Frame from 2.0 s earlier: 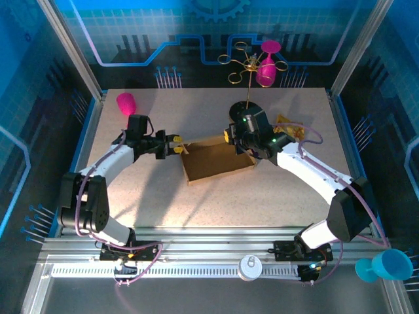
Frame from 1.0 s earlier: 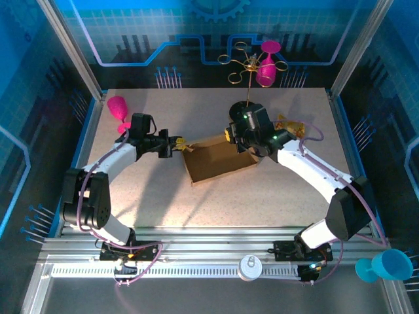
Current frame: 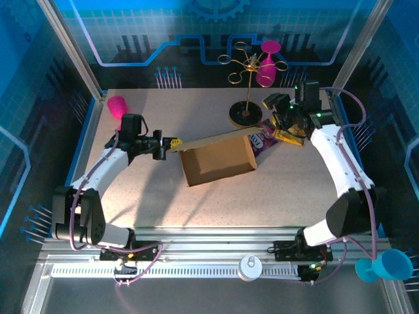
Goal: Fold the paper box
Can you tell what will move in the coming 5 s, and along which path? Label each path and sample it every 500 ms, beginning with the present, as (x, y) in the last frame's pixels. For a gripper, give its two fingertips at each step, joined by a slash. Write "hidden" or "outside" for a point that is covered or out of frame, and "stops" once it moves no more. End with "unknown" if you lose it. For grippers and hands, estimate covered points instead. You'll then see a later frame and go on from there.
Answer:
brown cardboard box: (216, 156) (216, 156) (216, 156) (215, 156) (215, 151) (214, 155) (214, 160) (215, 166) (215, 169) stops
robot's left gripper: (182, 145)/(182, 144) (181, 145)/(181, 144) (181, 145)/(181, 145) (180, 143)/(181, 143) (180, 140)/(180, 140) (180, 148)/(181, 142) (177, 159)/(179, 153) (172, 165)/(175, 160) (172, 173)/(177, 167) (170, 178)/(178, 171) (172, 175)/(180, 166)
robot's right gripper: (265, 104)/(271, 116) (253, 115)/(258, 127) (246, 121)/(250, 132) (247, 129)/(249, 135) (247, 125)/(248, 129) (247, 134)/(249, 138) (246, 143)/(249, 147) (245, 152)/(248, 155) (247, 162)/(250, 164) (247, 165)/(251, 167) (245, 160)/(255, 164)

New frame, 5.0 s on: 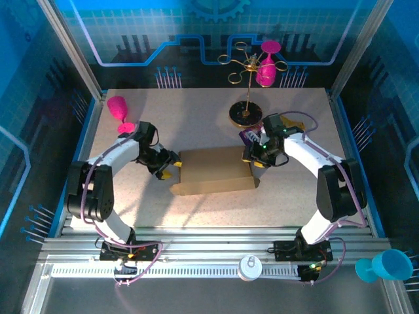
brown cardboard box: (215, 171) (215, 172) (214, 172) (212, 171) (211, 168) (211, 163) (211, 159) (211, 155) (209, 157) (205, 159) (202, 157)
robot's left gripper: (171, 175)/(180, 166) (177, 175)/(184, 168) (178, 175)/(182, 171) (176, 175)/(178, 172) (173, 175)/(177, 170) (161, 166)/(166, 151) (169, 162)/(171, 144) (180, 164)/(181, 148) (183, 161)/(183, 150) (177, 173)/(175, 161) (175, 174)/(172, 163)
robot's right gripper: (245, 160)/(255, 164) (241, 162)/(251, 167) (242, 164)/(252, 170) (235, 161)/(247, 170) (233, 161)/(238, 167) (235, 154)/(239, 162) (239, 152)/(242, 161) (239, 152)/(242, 161) (239, 149)/(244, 163) (257, 128)/(267, 139) (251, 140)/(257, 136)

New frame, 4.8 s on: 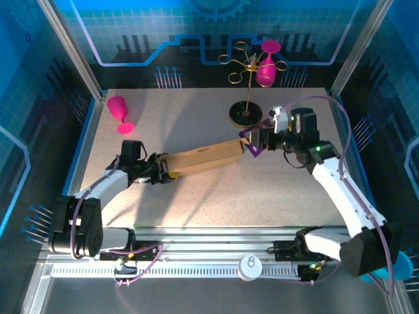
brown cardboard box: (203, 158) (200, 156) (197, 155) (195, 154) (194, 152) (193, 150) (193, 149) (197, 147) (196, 158) (192, 162) (194, 162)
robot's left gripper: (177, 174)/(175, 162) (174, 174)/(171, 163) (174, 174)/(171, 163) (174, 172)/(171, 161) (173, 169)/(170, 159) (173, 168)/(170, 157) (172, 168)/(168, 155) (164, 171)/(162, 148) (157, 177)/(157, 154) (159, 181)/(160, 160) (162, 189)/(168, 172)
robot's right gripper: (251, 135)/(261, 133) (243, 137)/(249, 131) (237, 139)/(240, 135) (236, 134)/(237, 134) (234, 133)/(234, 133) (233, 131)/(233, 131) (233, 135)/(234, 135) (232, 127)/(232, 127) (230, 127)/(230, 127) (236, 149)/(236, 149) (236, 147)/(238, 146)

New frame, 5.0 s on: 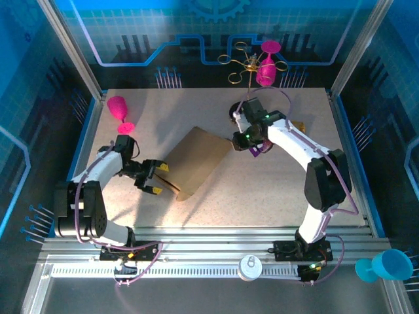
brown cardboard box: (194, 162) (198, 164) (198, 161) (200, 161) (203, 162) stops
robot's left gripper: (162, 189)/(167, 172) (165, 189)/(171, 176) (162, 176)/(168, 167) (162, 169)/(171, 160) (163, 167)/(175, 155) (166, 169)/(174, 162) (163, 166)/(168, 162) (167, 167)/(169, 165) (168, 166)/(169, 166) (167, 171)/(168, 171) (166, 172)/(167, 172)
robot's right gripper: (236, 147)/(239, 146) (230, 134)/(239, 137) (220, 136)/(231, 138) (224, 147)/(233, 151) (238, 151)/(248, 157) (235, 151)/(243, 158) (234, 151)/(243, 157) (234, 151)/(243, 157) (237, 147)/(247, 154) (232, 150)/(242, 157) (227, 147)/(235, 154)

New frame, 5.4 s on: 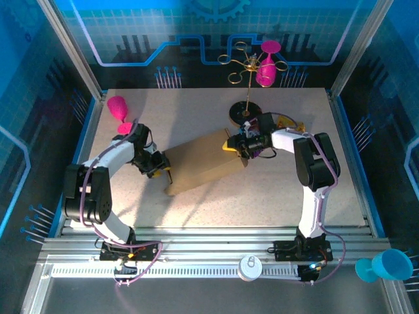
brown cardboard box: (204, 162) (207, 161) (209, 161) (209, 160) (211, 154) (205, 158) (198, 162) (196, 161) stops
robot's left gripper: (161, 174)/(169, 169) (160, 165)/(168, 147) (173, 172)/(175, 150) (187, 169)/(187, 153) (191, 163)/(191, 160) (181, 165)/(182, 162) (175, 170)/(175, 166) stops
robot's right gripper: (224, 149)/(229, 155) (230, 152)/(233, 161) (235, 155)/(237, 165) (235, 154)/(237, 165) (236, 149)/(241, 165) (255, 128)/(261, 142) (242, 150)/(251, 139) (235, 143)/(237, 140) (239, 146)/(241, 144) (237, 141)/(241, 138) (237, 138)/(243, 135)

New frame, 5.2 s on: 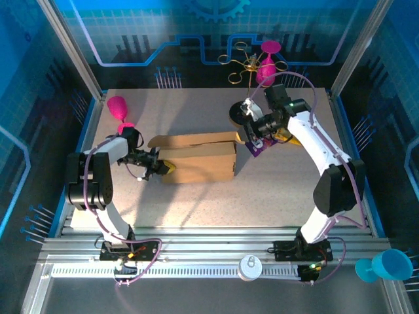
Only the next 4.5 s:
robot's left gripper: (174, 168)/(174, 166) (174, 168)/(174, 166) (174, 168)/(174, 165) (174, 168)/(174, 165) (174, 167)/(174, 164) (173, 167)/(173, 164) (174, 167)/(174, 161) (169, 171)/(168, 150) (164, 181)/(165, 160) (165, 185)/(165, 165)
robot's right gripper: (238, 137)/(242, 136) (237, 135)/(240, 134) (238, 137)/(240, 136) (237, 140)/(237, 140) (235, 140)/(236, 140) (234, 142)/(234, 142) (233, 142)/(234, 142) (232, 144)/(233, 144) (232, 144)/(232, 144) (236, 147)/(236, 147)

